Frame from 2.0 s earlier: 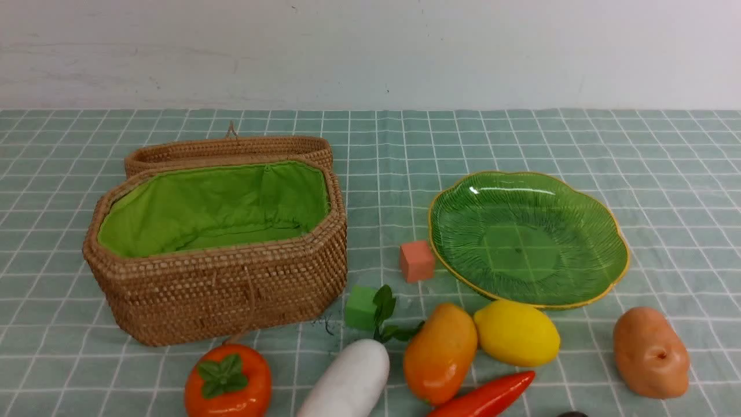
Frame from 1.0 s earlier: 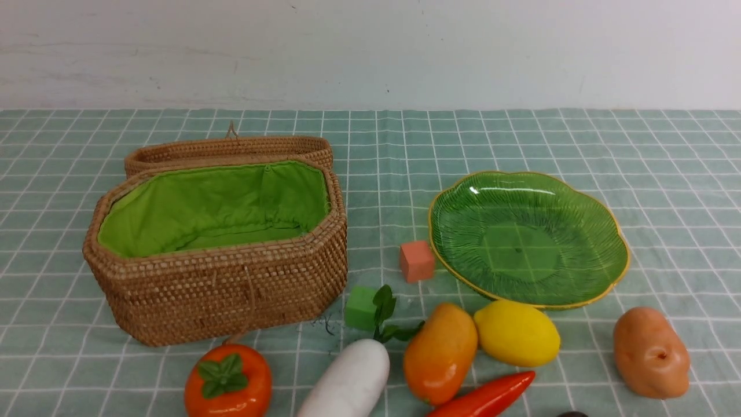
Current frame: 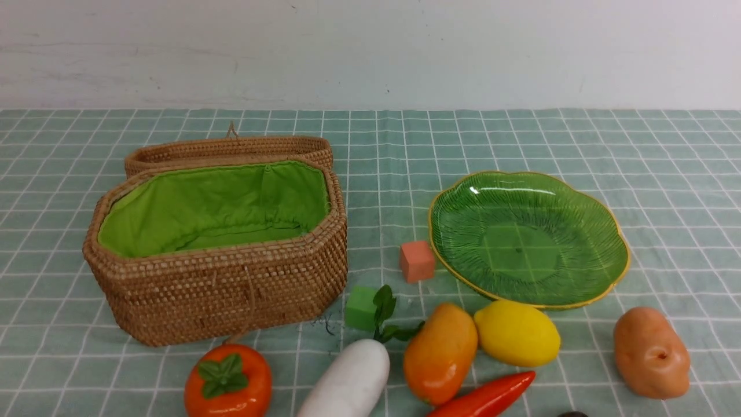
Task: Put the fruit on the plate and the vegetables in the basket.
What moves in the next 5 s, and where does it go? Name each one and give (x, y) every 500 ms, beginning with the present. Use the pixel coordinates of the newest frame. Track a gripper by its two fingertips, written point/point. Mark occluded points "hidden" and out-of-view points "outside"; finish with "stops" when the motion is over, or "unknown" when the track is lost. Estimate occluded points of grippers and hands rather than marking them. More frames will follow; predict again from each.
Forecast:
brown potato: (651, 353) (651, 353) (651, 353) (651, 353) (651, 353) (655, 353) (667, 353) (568, 178) (336, 120) (286, 129) (272, 155)
robot's right gripper: outside outside outside outside outside (646, 333)/(719, 343) (635, 350)/(693, 357) (537, 177)/(585, 182) (310, 126)/(356, 122) (258, 146)/(303, 139) (250, 167)/(293, 154)

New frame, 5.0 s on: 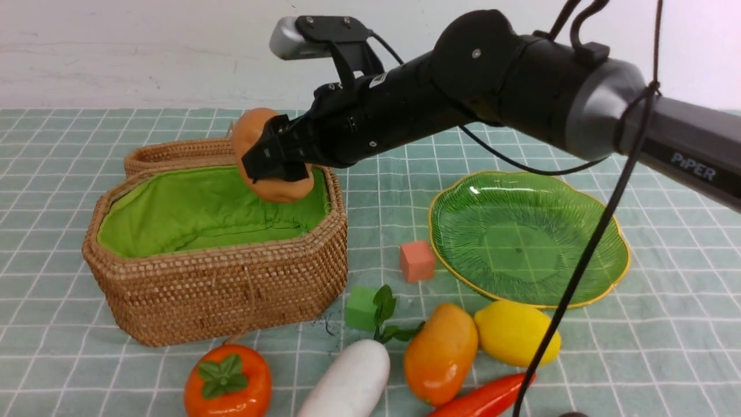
brown potato: (272, 155) (264, 155) (244, 242) (244, 236) stops
purple eggplant: (573, 415) (573, 415) (573, 415) (573, 415) hidden hidden hidden hidden (570, 389) (478, 209) (249, 114)
robot's right gripper: (250, 167)/(293, 154) (236, 166)/(286, 149) (272, 155)/(318, 137) (497, 241)/(546, 221) outside outside outside outside (548, 397)/(594, 410) (452, 190)/(493, 189) (239, 100)/(274, 115)

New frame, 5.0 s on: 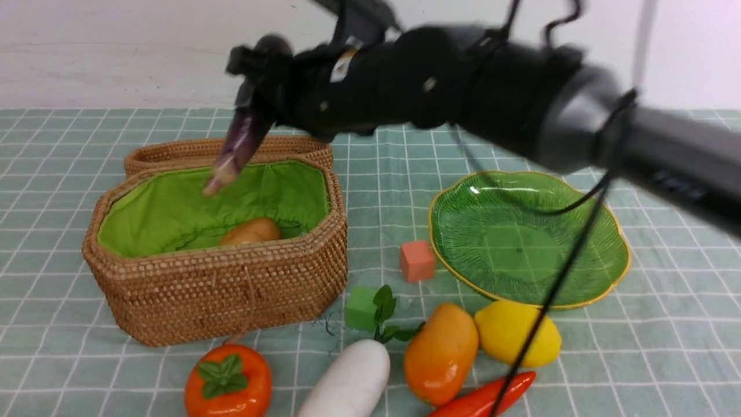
purple eggplant: (249, 114) (235, 157) (222, 200) (208, 243) stops
yellow lemon: (516, 334) (516, 334) (516, 334) (516, 334) (516, 334) (516, 334) (517, 334) (524, 338) (533, 337) (637, 314) (710, 273)
robot's right gripper: (239, 100)/(274, 115) (202, 140)/(241, 155) (245, 122)/(306, 114) (490, 215)/(546, 194) (483, 384)/(543, 408) (509, 324)/(558, 298) (498, 333)/(527, 289) (499, 348)/(525, 308) (505, 342)/(533, 304) (560, 224)/(560, 223) (585, 243)/(611, 233)

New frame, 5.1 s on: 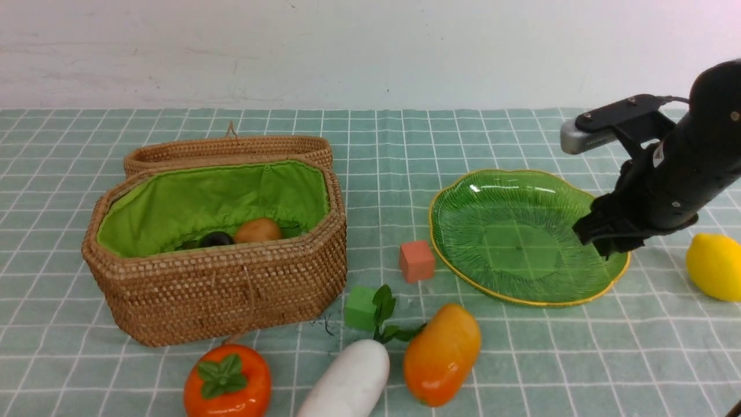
yellow lemon: (720, 268) (717, 234) (719, 221) (721, 211) (730, 229) (733, 231) (735, 231) (734, 228) (719, 209) stops
robot's right gripper: (595, 247)/(626, 233) (707, 227)/outside (737, 199)/outside outside (726, 171)/outside (731, 188)/outside outside outside (722, 185)/outside (733, 181)/outside (736, 190)/outside

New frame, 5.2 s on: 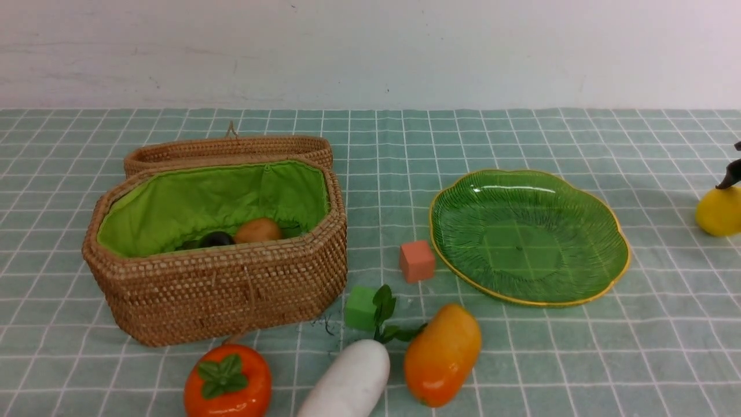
yellow lemon: (722, 211) (714, 212) (714, 212) (718, 215) (722, 217) (722, 213) (721, 202) (655, 170) (545, 200) (525, 235) (538, 240)
robot's right gripper: (730, 192)/outside (729, 196)/outside (734, 207)/(739, 213) (736, 148)/outside (726, 163)/outside (719, 190)/outside (712, 194)/outside (660, 130)/(705, 150) (494, 205)/(538, 196) (487, 229)/(541, 225) (505, 213)/(553, 217)

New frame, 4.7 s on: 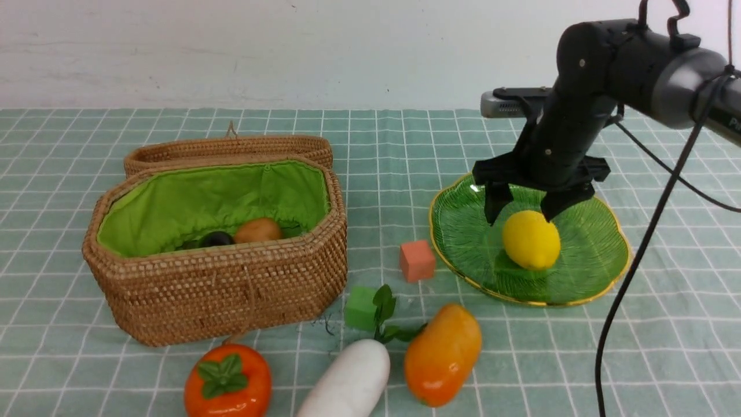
yellow lemon: (530, 240) (543, 240) hidden hidden hidden (525, 241) (513, 238) (496, 232) stops
orange mango: (442, 354) (442, 354) (442, 354) (481, 307) (530, 249) (567, 209) (563, 240) (567, 236) (565, 231) (552, 229) (552, 229)
robot's right gripper: (492, 215)/(543, 212) (485, 240)/(534, 246) (410, 316)/(474, 322) (420, 353)/(474, 375) (461, 274)/(519, 286) (544, 183)/(595, 199) (534, 227)/(584, 237) (542, 247)/(602, 258) (563, 245)/(625, 260) outside outside

